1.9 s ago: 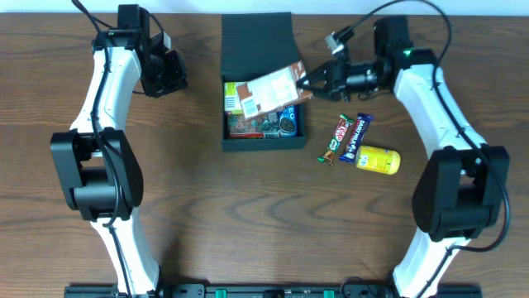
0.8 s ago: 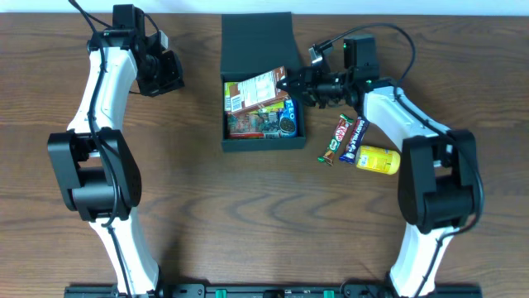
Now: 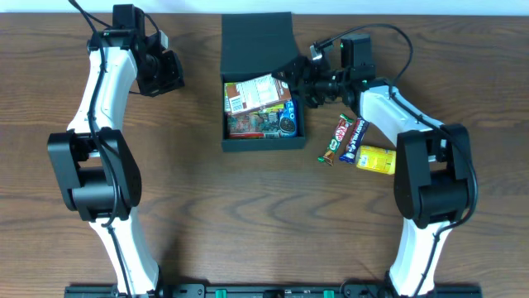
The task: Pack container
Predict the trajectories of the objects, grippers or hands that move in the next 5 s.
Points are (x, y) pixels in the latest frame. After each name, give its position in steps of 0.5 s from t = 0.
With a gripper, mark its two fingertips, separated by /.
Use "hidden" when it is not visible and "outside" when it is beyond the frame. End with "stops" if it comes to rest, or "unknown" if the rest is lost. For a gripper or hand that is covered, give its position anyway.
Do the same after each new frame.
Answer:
left gripper: (180, 86)/(183, 83) (180, 86)/(183, 83) (180, 86)/(183, 83) (180, 86)/(183, 83) (181, 87)/(184, 84) (183, 88)/(185, 85) (190, 88)/(193, 85) (199, 90)/(201, 86) (209, 95)/(212, 92) (217, 99)/(220, 95) (219, 98)/(222, 95)
right gripper: (273, 74)/(291, 92) (279, 59)/(303, 80) (279, 93)/(282, 96) (264, 113)/(268, 115) (257, 112)/(261, 114) (251, 111)/(255, 112) (275, 104)/(279, 106) (294, 99)/(297, 102) (293, 100)/(297, 103) (292, 102)/(295, 104) (286, 101)/(290, 104)

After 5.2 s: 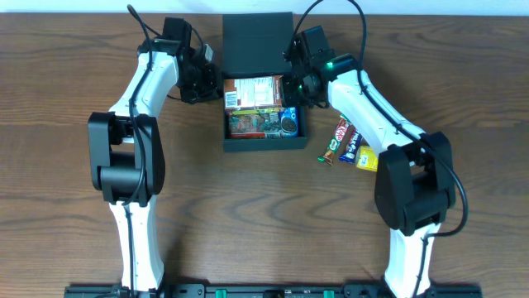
yellow candy bottle: (378, 160) (378, 160) (378, 160) (378, 160) (378, 160) (378, 160) (378, 160) (377, 157) (369, 133) (352, 86) (292, 87)
left gripper: (220, 98)/(222, 94) (221, 98)/(223, 94) (205, 97)/(208, 93) (196, 96)/(198, 92) stops
right gripper: (284, 101)/(288, 103) (297, 89)/(300, 93) (344, 91)/(346, 103) (360, 104)/(365, 131) (362, 116)/(373, 158) (365, 124)/(379, 176) (369, 128)/(381, 177) (372, 134)/(381, 173) (366, 119)/(376, 147) (351, 71)/(365, 100) (287, 74)/(302, 101)

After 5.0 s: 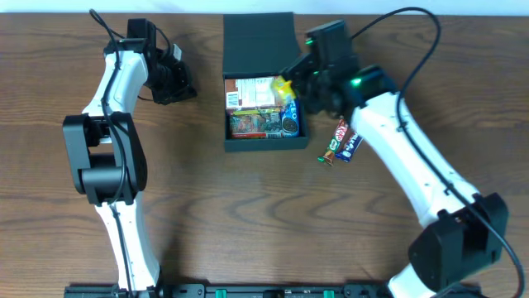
yellow candy bottle: (292, 87) (278, 98) (264, 108) (250, 119) (251, 123) (252, 127) (257, 130) stops
left gripper: (194, 96)/(197, 93) (190, 97)/(193, 94) (187, 98)/(189, 95) (183, 99)/(185, 96) (183, 100)/(185, 96) (183, 100)/(185, 97) (183, 100)/(185, 97) (187, 101)/(189, 98) (205, 105)/(208, 102) (213, 106)/(215, 103) (221, 107)/(223, 104)
right gripper: (287, 74)/(302, 101) (272, 85)/(286, 111) (257, 96)/(270, 122) (242, 108)/(254, 132) (245, 112)/(253, 138) (249, 117)/(252, 143) (247, 113)/(254, 143) (263, 100)/(280, 121) (277, 124)/(281, 126) (275, 133)/(280, 134) (272, 133)/(276, 135)

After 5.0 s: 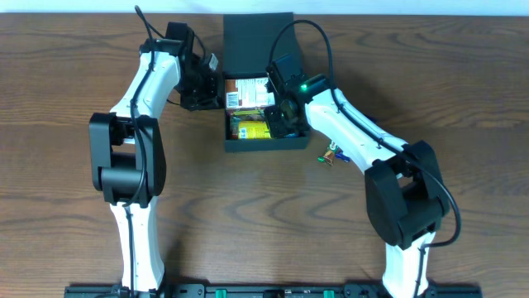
yellow candy bottle: (257, 130) (247, 130) stops
blue Dairy Milk bar: (356, 137) (356, 137) (356, 137) (356, 137) (356, 137) (356, 137) (356, 137) (356, 137) (355, 137) (355, 96) (338, 78)
right gripper: (273, 133)/(277, 135) (264, 135)/(268, 136) (273, 100)/(277, 104) (315, 84)/(320, 88) (341, 99)/(371, 112) (348, 109)/(383, 126) (347, 114)/(380, 131) (349, 118)/(375, 131) (357, 121)/(368, 127) (355, 81)/(364, 85) (330, 65)/(341, 65)

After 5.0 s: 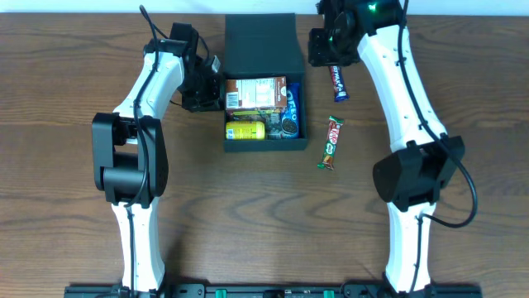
yellow candy bottle: (245, 130) (245, 130) (245, 130) (245, 130) (245, 130) (245, 130) (245, 130) (246, 130) (250, 131) (254, 132) (258, 132)
blue Dairy Milk bar: (337, 77) (337, 77) (337, 77) (337, 77) (337, 77) (336, 78) (335, 79) (336, 67) (324, 83) (312, 98) (303, 111)
right gripper: (328, 64)/(340, 64) (331, 68)/(349, 70) (335, 88)/(352, 90) (333, 90)/(350, 91) (331, 93)/(348, 92) (330, 95)/(345, 94) (333, 92)/(343, 90) (331, 81)/(343, 79) (314, 97)/(331, 95) (297, 112)/(319, 111) (286, 127)/(312, 126)

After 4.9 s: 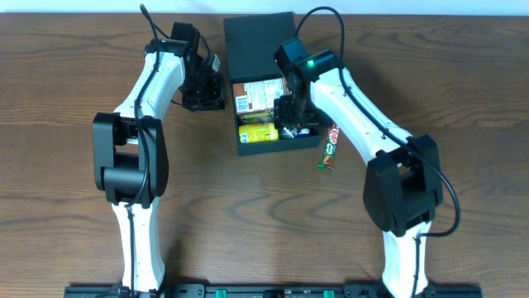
red and green KitKat bar: (331, 142) (331, 142) (331, 142) (331, 142) (331, 142) (329, 142) (334, 137) (331, 89) (311, 88) (305, 99) (303, 107)
right gripper: (283, 125)/(309, 123) (295, 136)/(323, 137) (306, 146)/(337, 151) (314, 154)/(347, 161) (314, 157)/(341, 164) (320, 159)/(331, 161) (328, 155)/(339, 158) (327, 119)/(336, 120) (312, 116)/(320, 115) (306, 122)/(316, 120) (300, 123)/(319, 121)

